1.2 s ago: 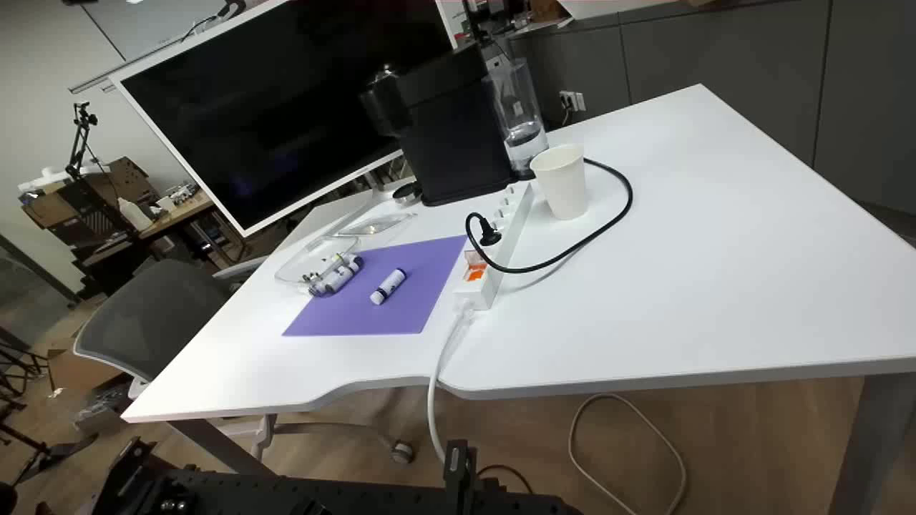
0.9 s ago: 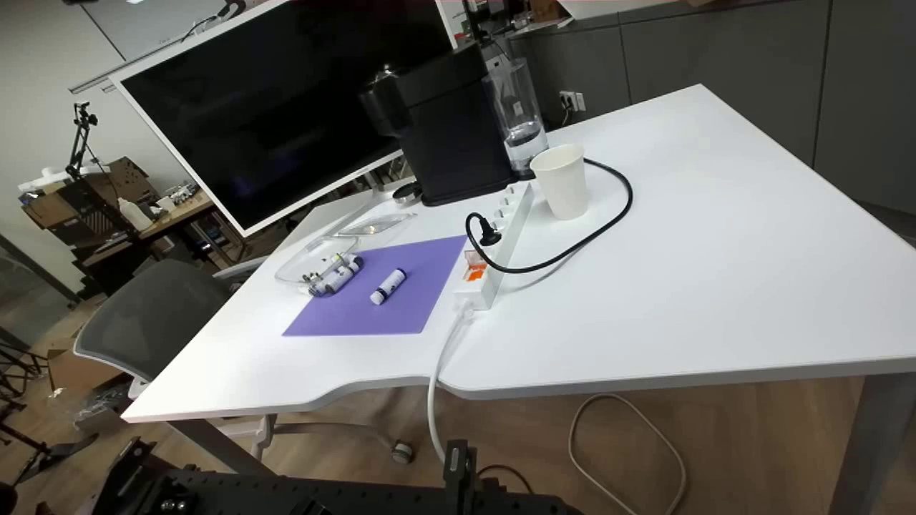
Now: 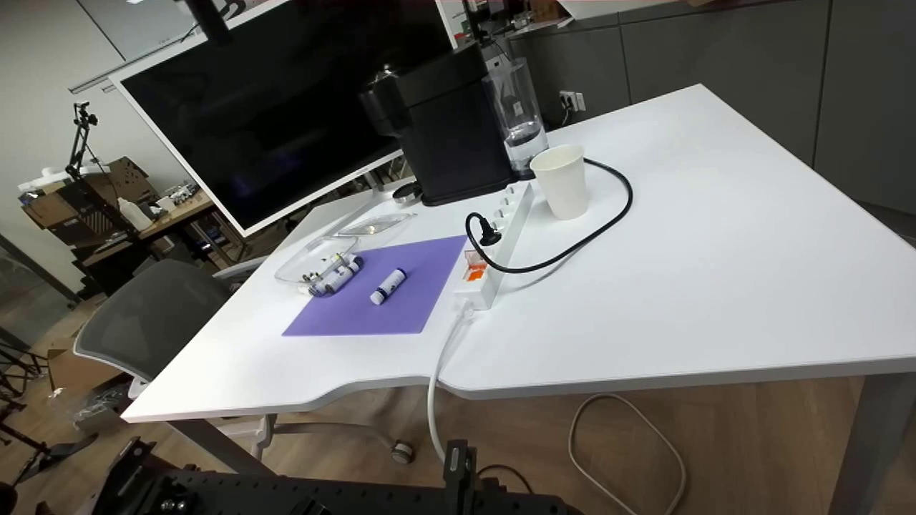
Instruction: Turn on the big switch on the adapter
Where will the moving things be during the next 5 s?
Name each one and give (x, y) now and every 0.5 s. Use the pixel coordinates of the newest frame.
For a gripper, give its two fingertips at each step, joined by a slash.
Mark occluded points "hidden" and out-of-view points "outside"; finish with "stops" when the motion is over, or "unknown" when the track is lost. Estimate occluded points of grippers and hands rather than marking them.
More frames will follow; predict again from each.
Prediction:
gripper: (313, 14)/(232, 44) (418, 127)/(351, 150) (448, 192)/(411, 206) (455, 242)/(451, 243) (453, 251)/(453, 251) (460, 270)/(460, 270) (472, 270)/(471, 270) (474, 273)/(473, 273) (478, 274)/(477, 275) (484, 276)/(484, 276) (489, 283)/(488, 283)

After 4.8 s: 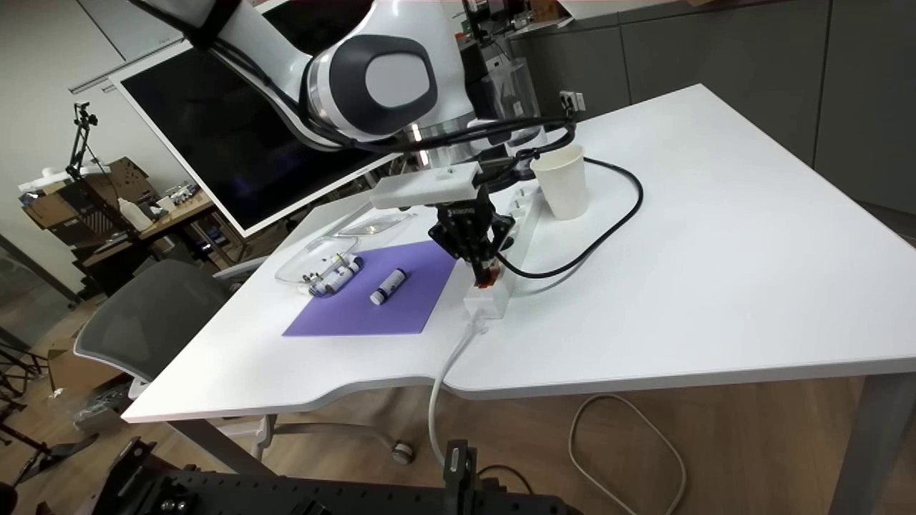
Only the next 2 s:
gripper: (488, 282)/(487, 282) (491, 285)/(490, 285) (492, 290)/(491, 290) (456, 219)/(446, 219) (376, 104)/(330, 119)

